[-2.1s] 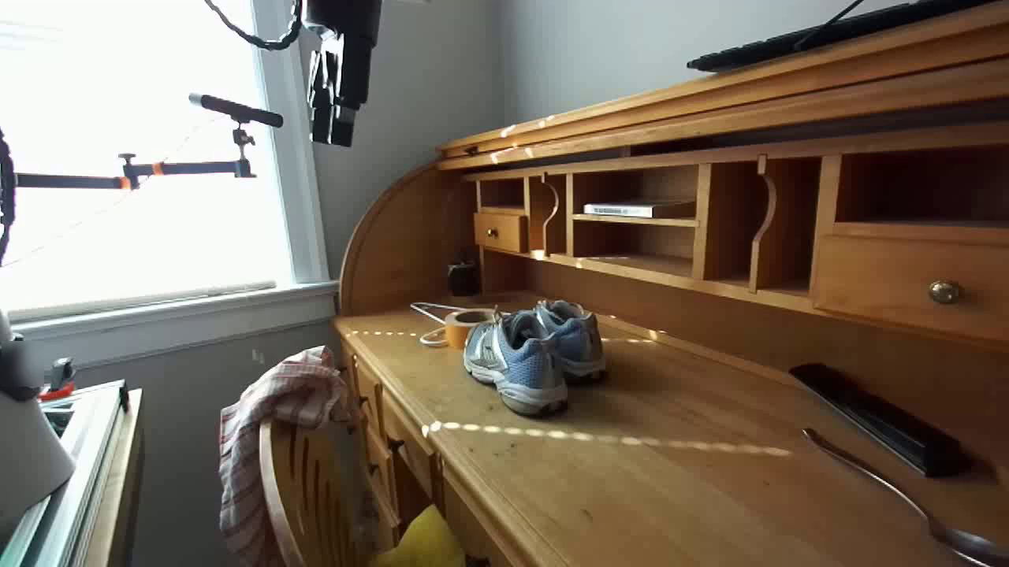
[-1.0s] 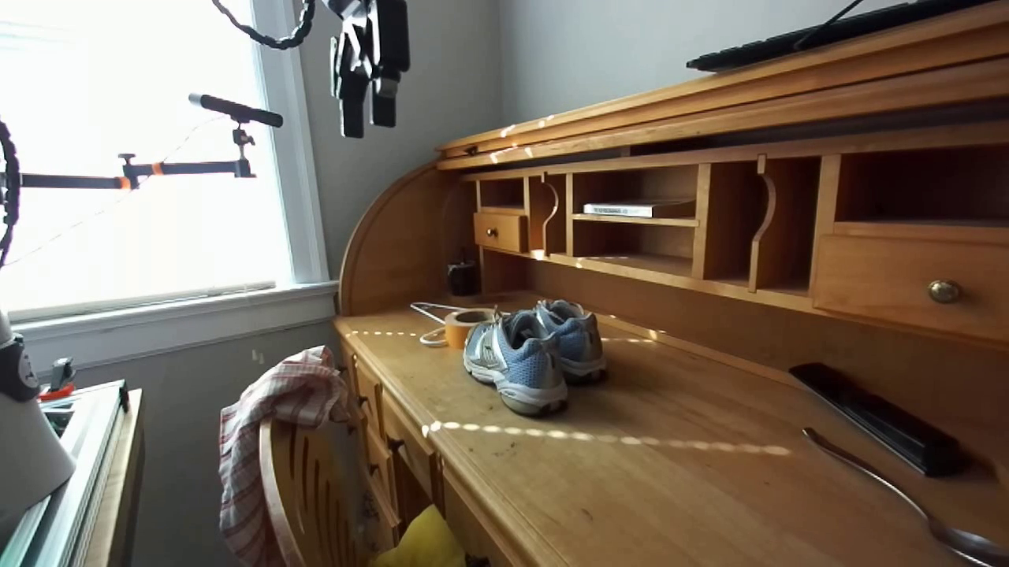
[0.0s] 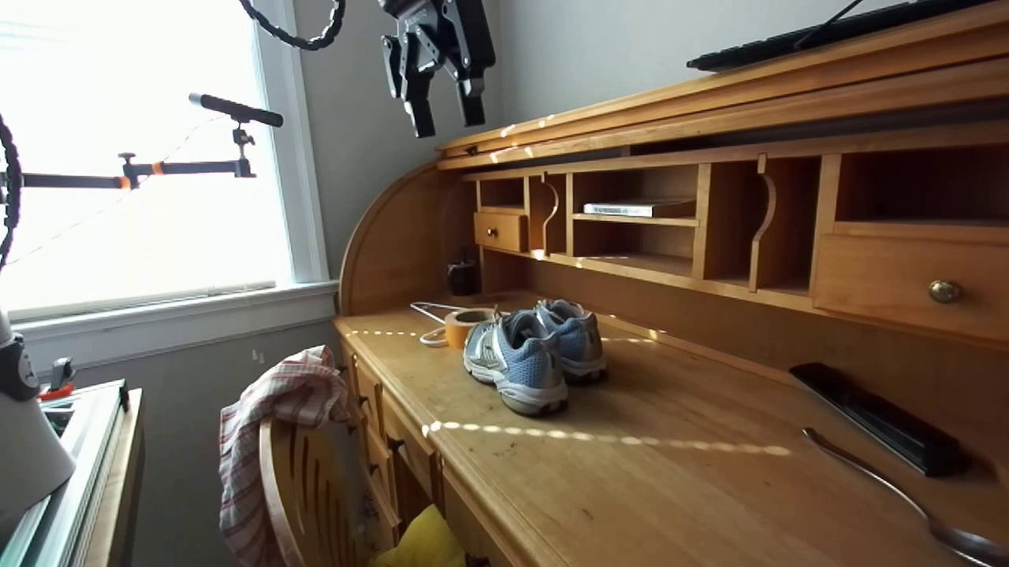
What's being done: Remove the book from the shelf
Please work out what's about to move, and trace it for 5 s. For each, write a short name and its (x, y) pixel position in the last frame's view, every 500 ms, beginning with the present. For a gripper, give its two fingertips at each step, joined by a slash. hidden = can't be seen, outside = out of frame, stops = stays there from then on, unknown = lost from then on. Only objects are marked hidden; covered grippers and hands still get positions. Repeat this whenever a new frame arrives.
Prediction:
gripper: (475, 129)/(428, 140) (522, 197)/(474, 202) (528, 235)/(481, 233) (541, 265)/(492, 263) (569, 277)/(516, 280) (578, 256)/(527, 264) (601, 233)/(551, 248) (617, 212)/(570, 233) (580, 206)/(538, 219) stops

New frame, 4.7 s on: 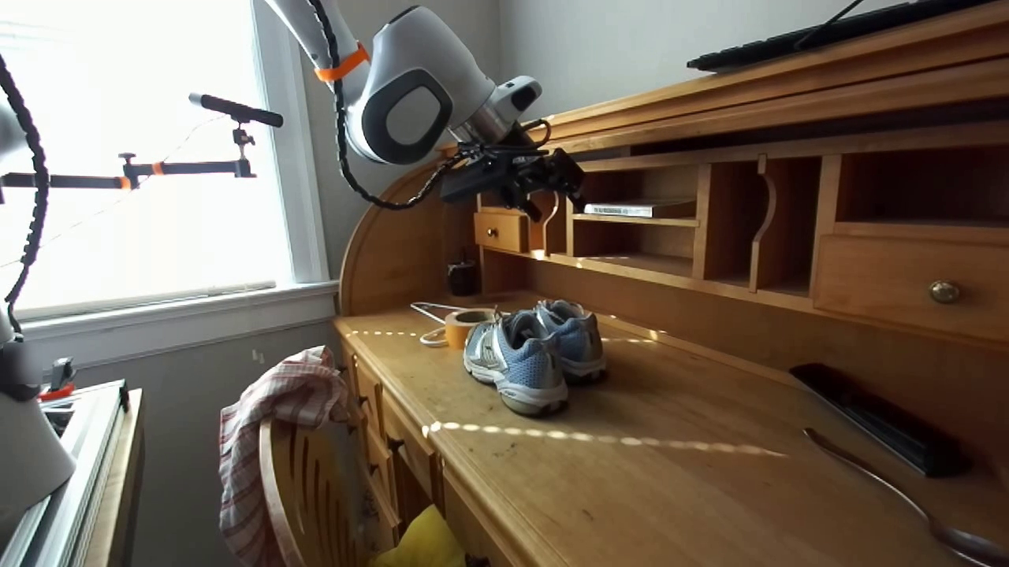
gripper: (581, 208)/(540, 219) (581, 208)/(540, 219) (581, 208)/(540, 219) (582, 208)/(540, 219) (590, 198)/(549, 210) (605, 187)/(564, 198) (617, 190)/(574, 198) (623, 197)/(578, 203) (628, 198)/(581, 204) (634, 200)/(586, 206) (644, 202)/(594, 209)

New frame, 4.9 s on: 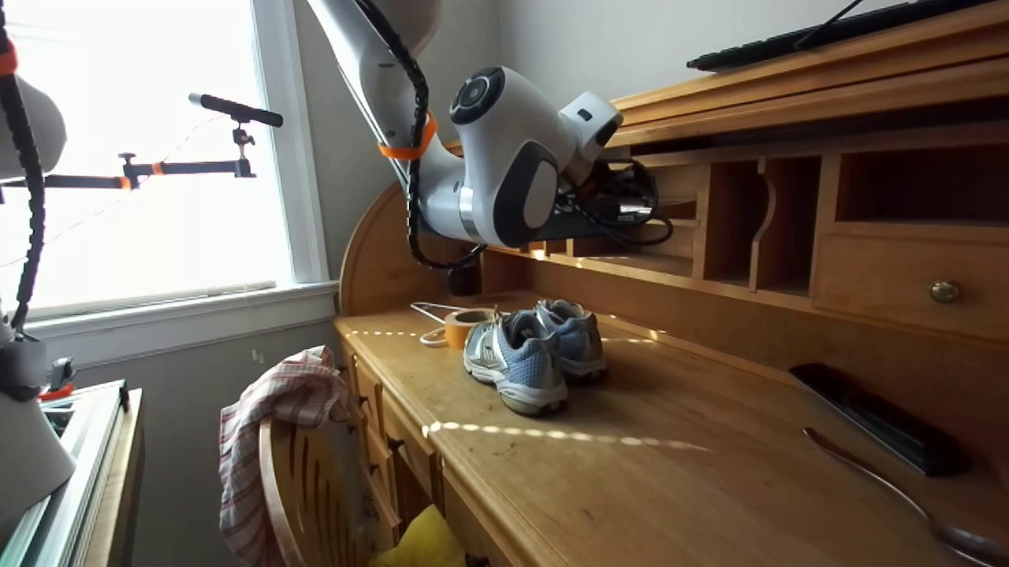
gripper: (643, 202)/(593, 209) (653, 203)/(603, 210) (655, 203)/(605, 210) (646, 215)/(596, 220) (612, 237)/(565, 237) (601, 225)/(559, 227) (595, 208)/(580, 210) (598, 201)/(598, 202) (608, 202)/(608, 202) (615, 201)/(615, 201) (620, 200)/(619, 200)

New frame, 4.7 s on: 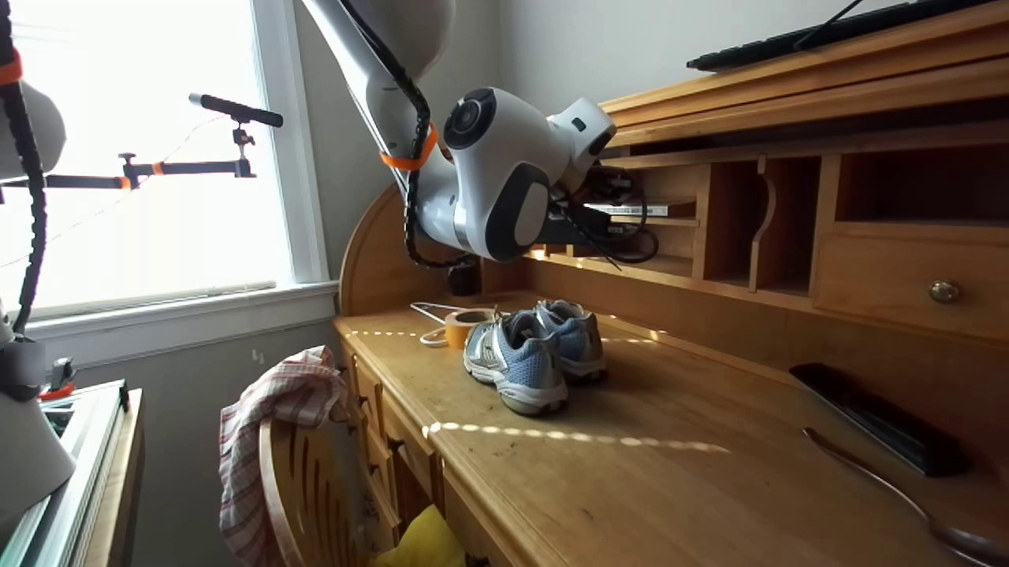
white paperback book: (640, 208) (641, 208) (641, 208) (642, 208) (648, 210) (646, 214) (645, 259) (643, 303) (650, 354) (667, 381) (667, 381)
gripper: (617, 202)/(616, 202) (621, 199)/(620, 199) (628, 200)/(628, 200) (638, 200)/(637, 200) (648, 201)/(648, 201) (650, 202)/(649, 202) (641, 203)/(640, 203) (632, 206)/(631, 206) (621, 257)/(620, 257) (618, 269)/(617, 269) (631, 265)/(621, 264)

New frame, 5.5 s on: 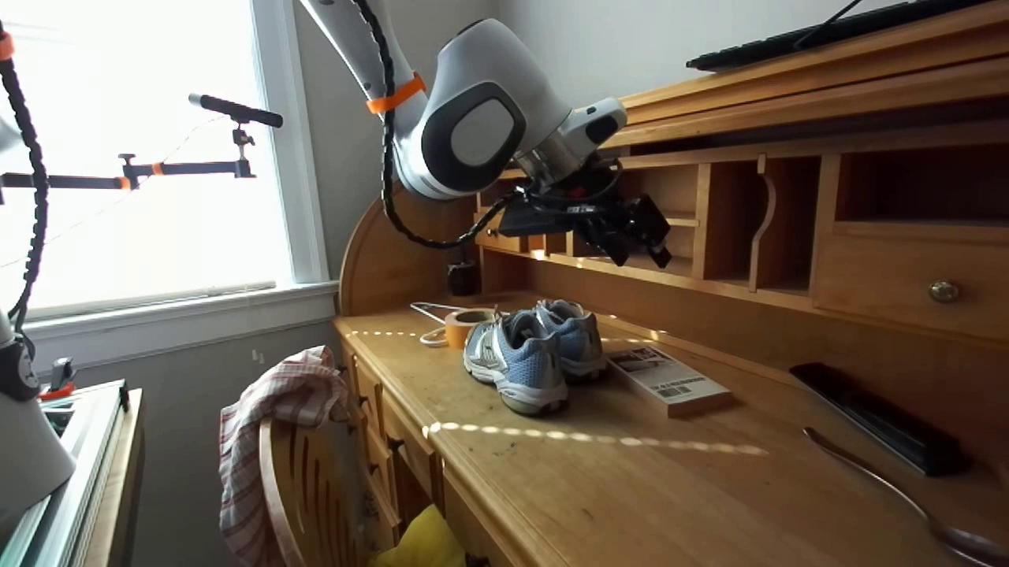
gripper: (664, 263)/(625, 263) (635, 286)/(592, 284) (623, 288)/(581, 286) (650, 282)/(606, 281) (695, 301)/(646, 295) (703, 335)/(657, 318) (696, 354)/(653, 327) (705, 379)/(662, 346) (704, 394)/(662, 357) (703, 407)/(662, 368) (699, 411)/(660, 372)

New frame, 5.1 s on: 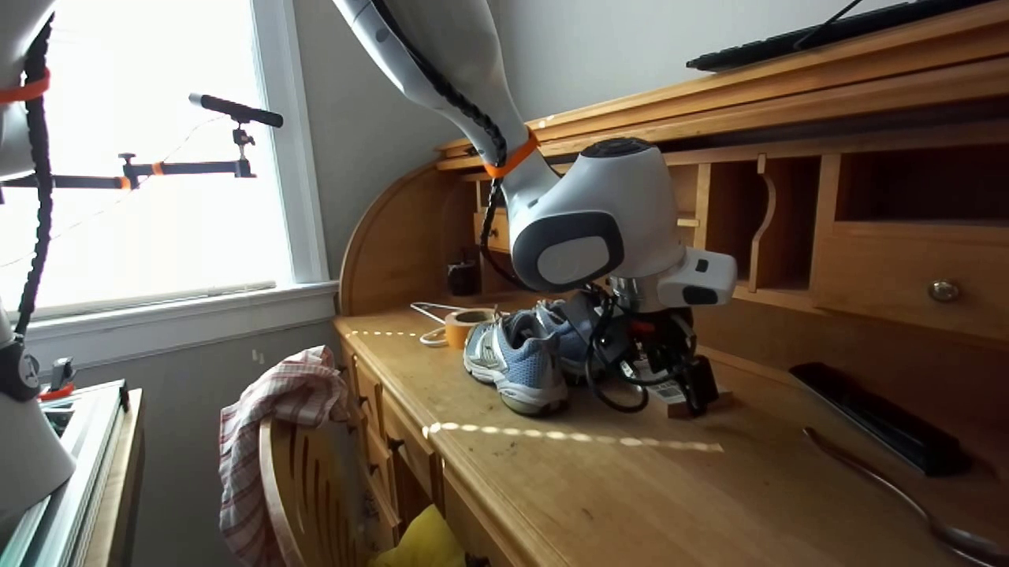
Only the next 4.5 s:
white paperback book: (667, 381) (670, 378) (659, 371) (656, 361) (657, 351) (661, 344) (691, 375) (692, 389) stops
gripper: (699, 413)/(660, 373) (694, 407)/(670, 382) (678, 389)/(671, 382) (675, 371)/(668, 365) (682, 322)/(674, 319) (697, 268)/(686, 270) (721, 247)/(709, 255) (711, 272)/(700, 282) (695, 223)/(661, 262) (709, 197)/(652, 253)

